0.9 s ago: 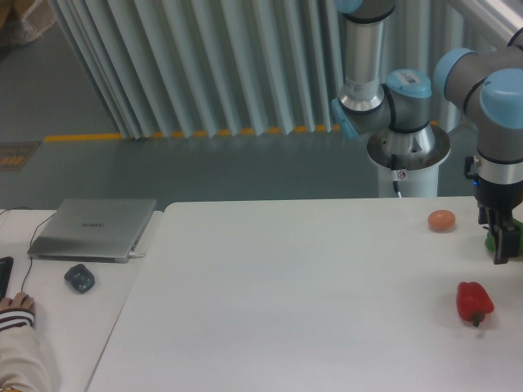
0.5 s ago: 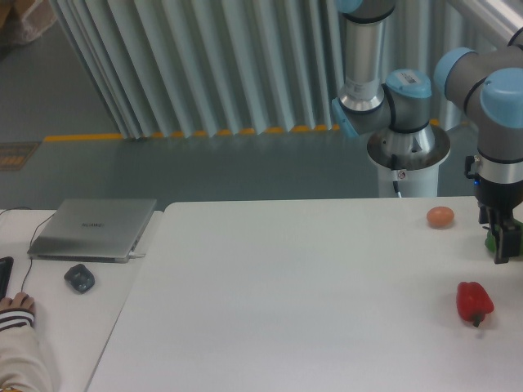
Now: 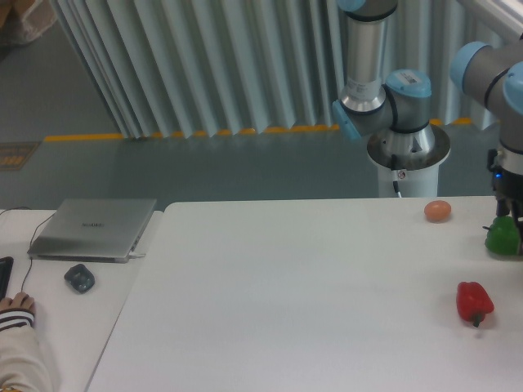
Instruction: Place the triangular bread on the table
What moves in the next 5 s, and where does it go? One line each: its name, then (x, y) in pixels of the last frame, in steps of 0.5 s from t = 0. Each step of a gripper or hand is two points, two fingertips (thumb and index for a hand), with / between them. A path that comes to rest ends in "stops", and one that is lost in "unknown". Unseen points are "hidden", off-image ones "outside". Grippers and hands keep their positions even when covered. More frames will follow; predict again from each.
brown egg: (437, 211) (435, 203) (431, 191) hidden hidden hidden hidden hidden hidden hidden hidden
human hand: (5, 299)/(20, 293) (5, 299)/(20, 293) (5, 299)/(20, 293) (5, 299)/(20, 293) (2, 305)/(10, 297) (0, 308)/(5, 300) outside outside outside outside outside
gripper: outside/(503, 219) outside outside outside outside outside outside outside outside outside outside

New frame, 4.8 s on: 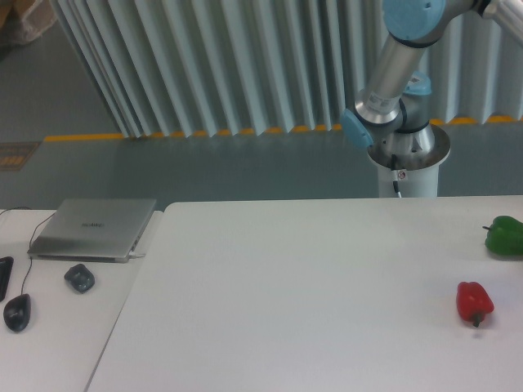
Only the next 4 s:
triangular bread: hidden hidden hidden hidden (510, 325) (486, 336) stops
gripper: outside outside outside outside outside outside/(513, 288) outside/(513, 258) (513, 282)/(492, 243) (519, 281)/(498, 243)

